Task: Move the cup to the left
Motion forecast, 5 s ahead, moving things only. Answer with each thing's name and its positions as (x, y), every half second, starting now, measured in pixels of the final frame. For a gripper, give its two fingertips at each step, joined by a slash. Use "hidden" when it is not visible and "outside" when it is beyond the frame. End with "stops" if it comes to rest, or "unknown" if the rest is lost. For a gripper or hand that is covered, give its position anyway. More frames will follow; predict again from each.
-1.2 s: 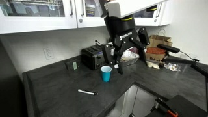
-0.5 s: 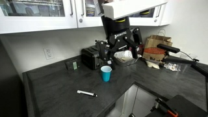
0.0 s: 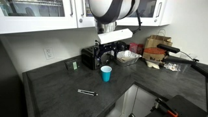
blue plastic cup: (106, 73) (106, 73) (106, 73) (106, 73) (106, 73) (106, 74) (104, 74) (98, 76) (92, 77) (90, 78) (89, 78)
gripper: (115, 58)/(101, 62) (106, 63)/(95, 67) (102, 67)/(93, 70) (104, 70)/(96, 72) (105, 71)/(99, 73) (103, 74)/(102, 74) (101, 74)/(100, 74) (93, 77)/(92, 77) (88, 78)/(88, 78) (86, 80)/(86, 80) (87, 78)/(83, 82)

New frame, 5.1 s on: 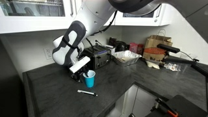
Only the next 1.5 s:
gripper: (87, 77)/(82, 82) (86, 70)/(78, 79) (88, 65)/(79, 73) (92, 58)/(81, 66)

